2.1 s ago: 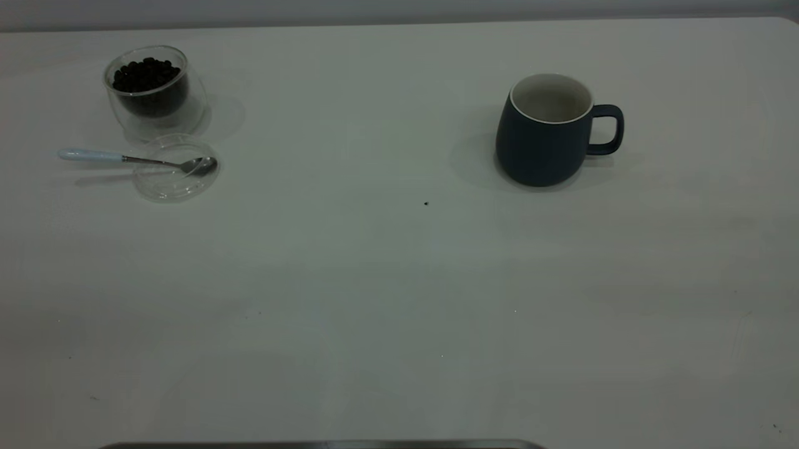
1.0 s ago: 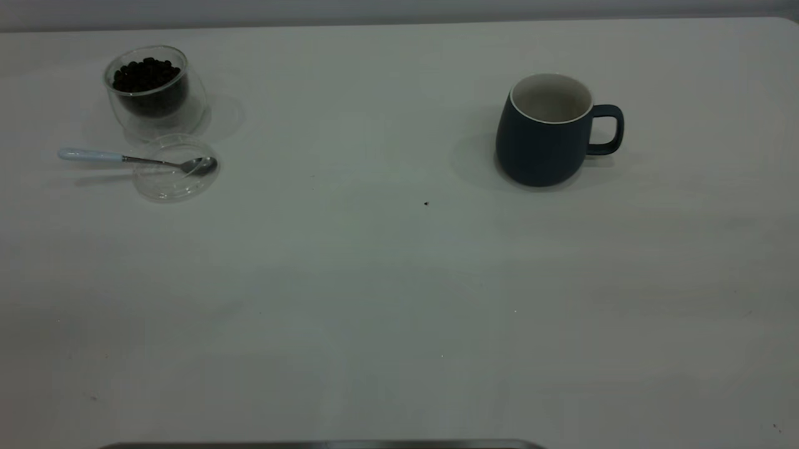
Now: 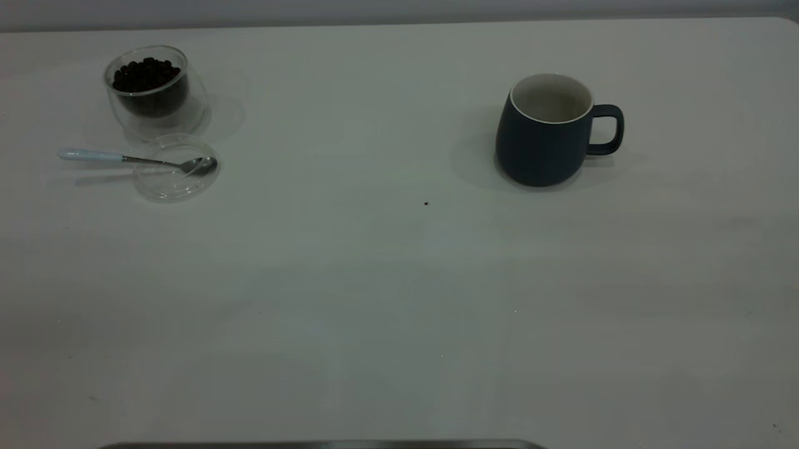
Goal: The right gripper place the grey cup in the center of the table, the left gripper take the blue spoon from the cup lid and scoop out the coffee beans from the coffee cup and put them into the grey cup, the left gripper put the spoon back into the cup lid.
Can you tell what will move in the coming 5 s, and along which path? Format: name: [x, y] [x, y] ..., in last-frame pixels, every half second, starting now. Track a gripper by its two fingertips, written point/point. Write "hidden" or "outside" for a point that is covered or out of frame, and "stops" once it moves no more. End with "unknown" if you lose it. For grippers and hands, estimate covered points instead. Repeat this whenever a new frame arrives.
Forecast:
dark grey mug: [551, 130] [551, 130] [551, 130] [551, 130] [551, 130] [551, 130] [551, 130] [546, 129] [526, 125] [471, 125] [406, 128]
robot's right gripper: outside outside outside outside [763, 90]/[787, 69] [698, 144]/[706, 120] [647, 112]/[653, 89] [615, 127]/[619, 104] [570, 141]/[575, 119] [506, 145]/[511, 123] [442, 153]/[446, 129]

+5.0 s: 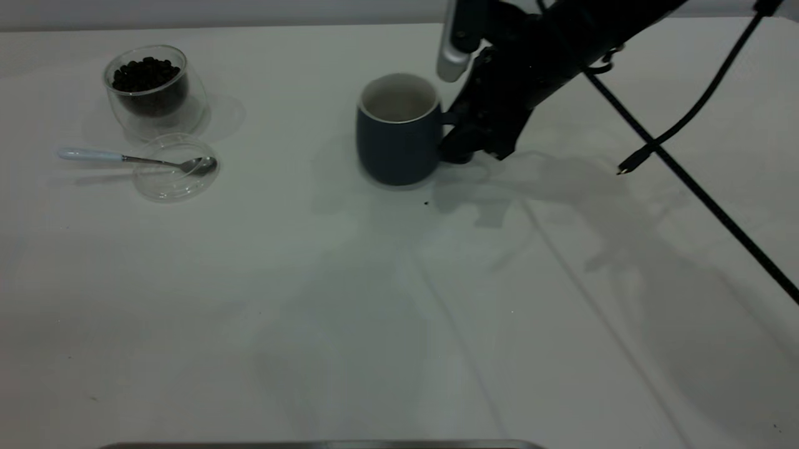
dark grey mug: [406, 128] [372, 131] stops
robot's right gripper: [442, 153]/[446, 129] [404, 149]/[411, 127] [419, 37]/[434, 26] outside outside outside outside outside outside outside outside

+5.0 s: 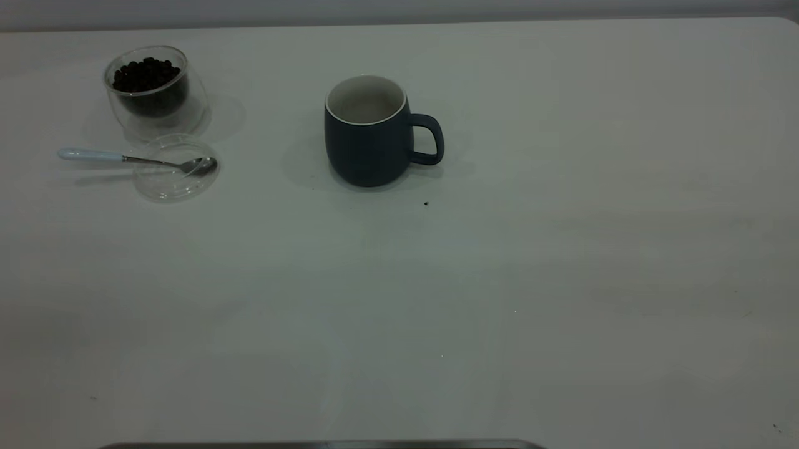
robot's left gripper: outside outside outside outside outside outside outside/[31, 98] [56, 148]/[84, 137] [96, 160]/[119, 147] stops

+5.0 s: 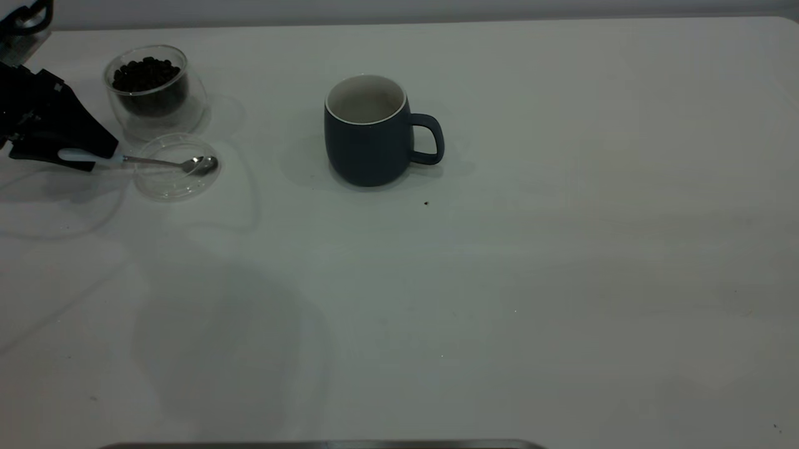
blue-handled spoon: [140, 160] [145, 154] [129, 143] [95, 128] [87, 93] [84, 53] [84, 27] [91, 48] [97, 69] [102, 85] [99, 81]
robot's left gripper: [101, 161]/[121, 147] [108, 158]/[118, 150] [107, 158]/[111, 153] [59, 130]/[63, 124] [41, 63]/[45, 55] [58, 35]/[61, 27] [51, 33]/[54, 25] [51, 72]/[55, 65] [75, 92]/[78, 85] [78, 86]/[81, 78] [98, 90]/[99, 81]

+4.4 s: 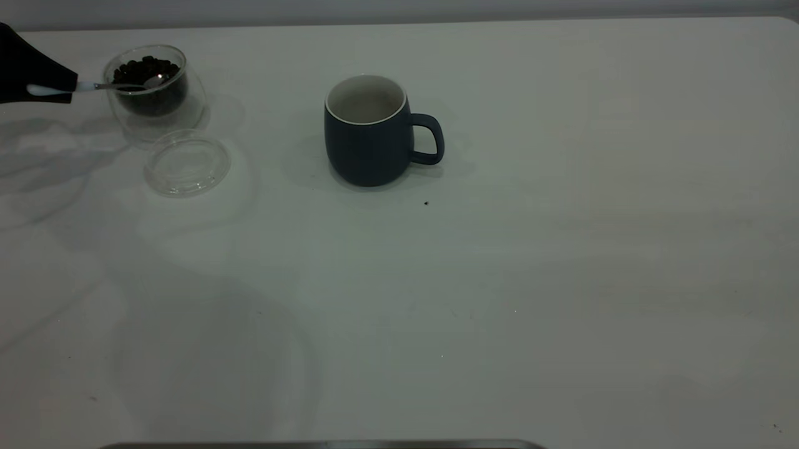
blue-handled spoon: [102, 86] [99, 82] [96, 78] [98, 76] [105, 75] [110, 70] [111, 48] [166, 45] [237, 48] [274, 58] [293, 67]
robot's left gripper: [77, 90]/[80, 82] [98, 92]/[99, 83] [85, 86]/[86, 77] [68, 85]/[69, 75] [74, 85]/[74, 75] [80, 79]/[81, 69] [73, 52]/[74, 41] [149, 49]/[150, 39] [218, 53]/[220, 43] [252, 57]/[255, 47] [278, 80]/[282, 71]

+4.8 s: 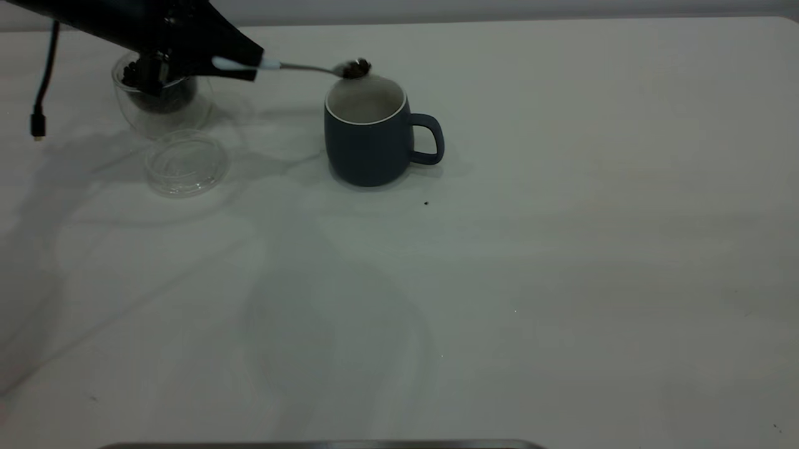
blue-handled spoon: [291, 66] [297, 68] [303, 71] [306, 72] [305, 53] hidden hidden [91, 112] [127, 142] [136, 157] [143, 163]
robot's left gripper: [266, 69]/[269, 60] [281, 77]/[284, 69] [281, 76]/[284, 70] [279, 75]/[282, 71] [280, 69]/[282, 66] outside outside [50, 105]/[53, 99] [102, 150]/[105, 144] [104, 158]/[108, 152] [117, 175]/[120, 169]

